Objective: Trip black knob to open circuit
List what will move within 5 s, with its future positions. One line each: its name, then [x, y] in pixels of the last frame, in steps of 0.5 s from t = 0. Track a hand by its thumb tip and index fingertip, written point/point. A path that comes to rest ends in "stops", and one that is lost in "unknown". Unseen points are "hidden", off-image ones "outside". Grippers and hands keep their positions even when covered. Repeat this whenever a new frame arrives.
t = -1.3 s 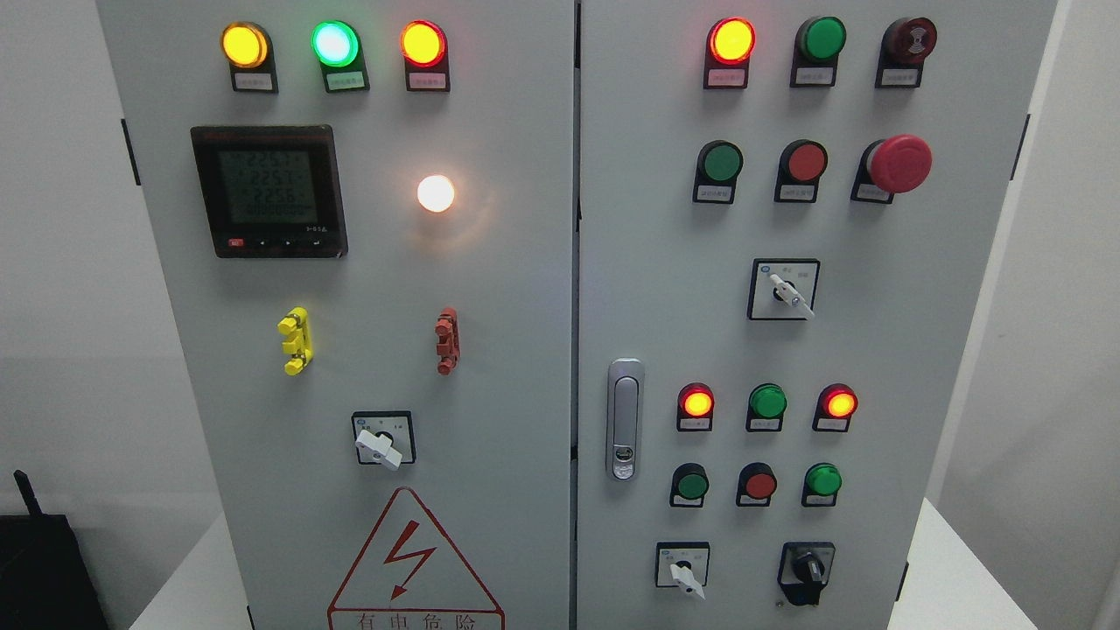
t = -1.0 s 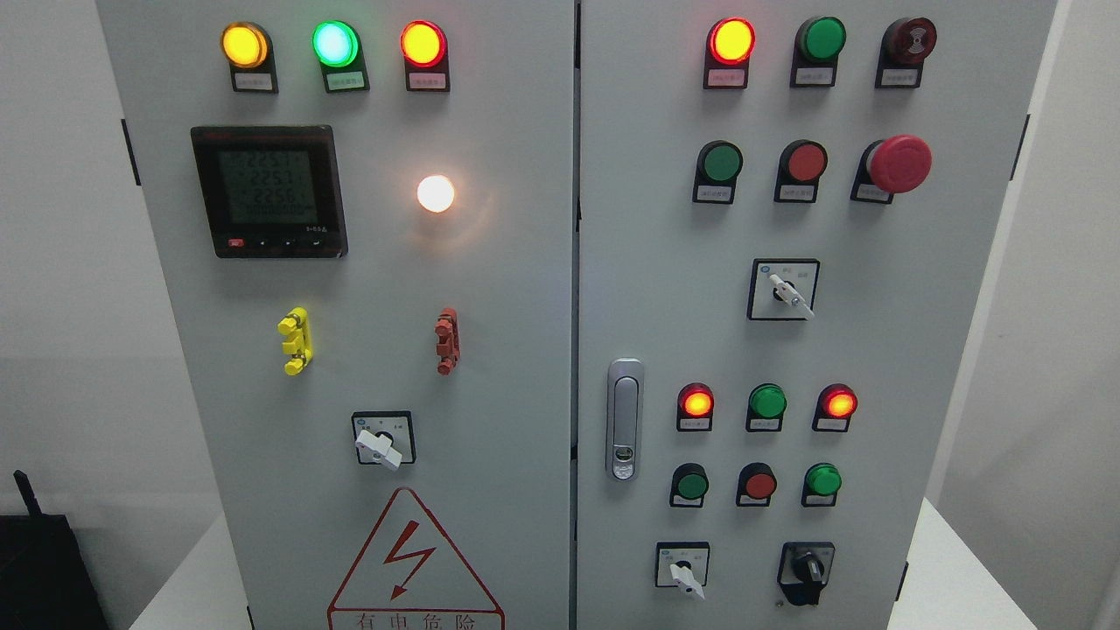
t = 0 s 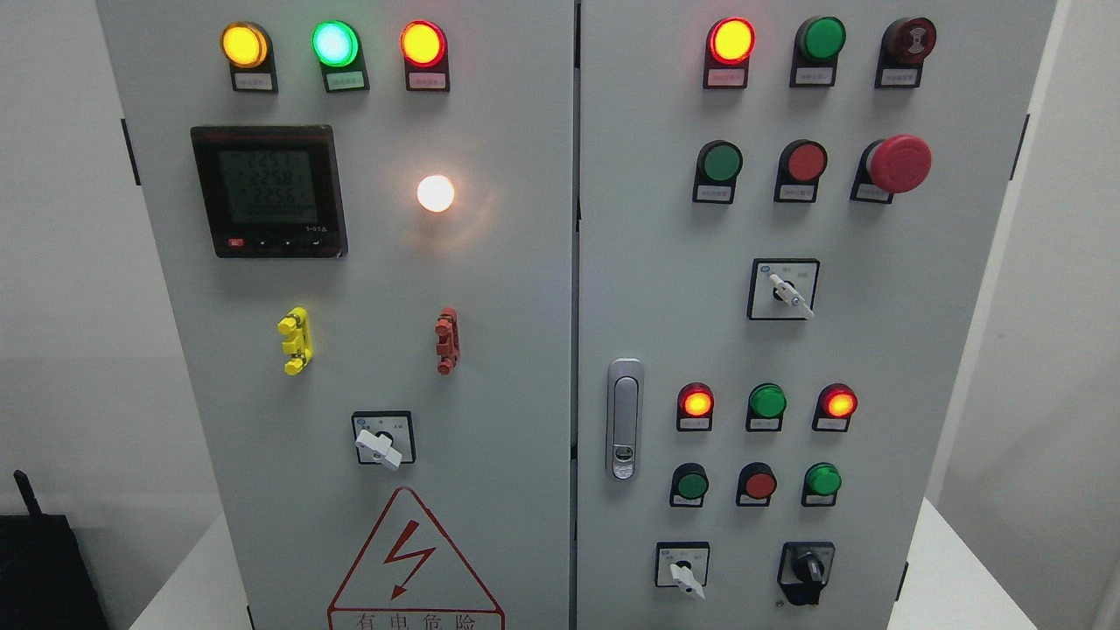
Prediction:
robot hand: outside outside [819, 628]/[833, 618] [823, 628]/[835, 600] [817, 628]/[830, 599] [811, 628]/[826, 598] [806, 628]/[822, 597] [801, 628]/[816, 597] stops

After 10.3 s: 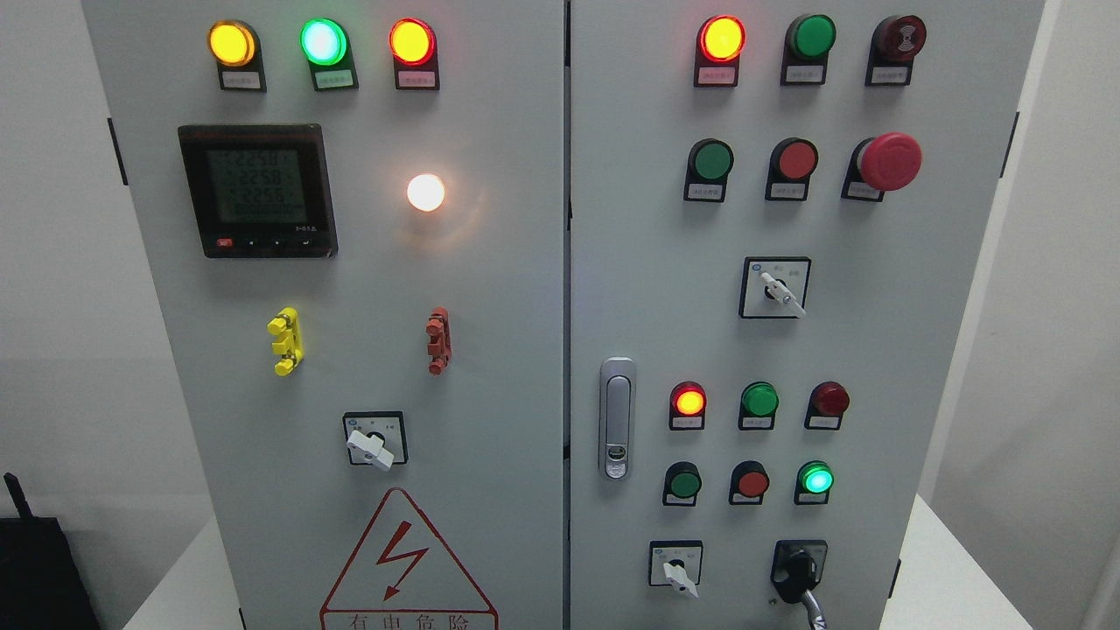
robot hand: [786, 628]/[807, 592] [789, 628]/[809, 592] [793, 628]/[810, 592] [798, 628]/[814, 589] [805, 628]/[819, 586] [810, 628]/[821, 586] [814, 628]/[824, 586] [819, 628]/[828, 590] [821, 628]/[831, 597] outside outside

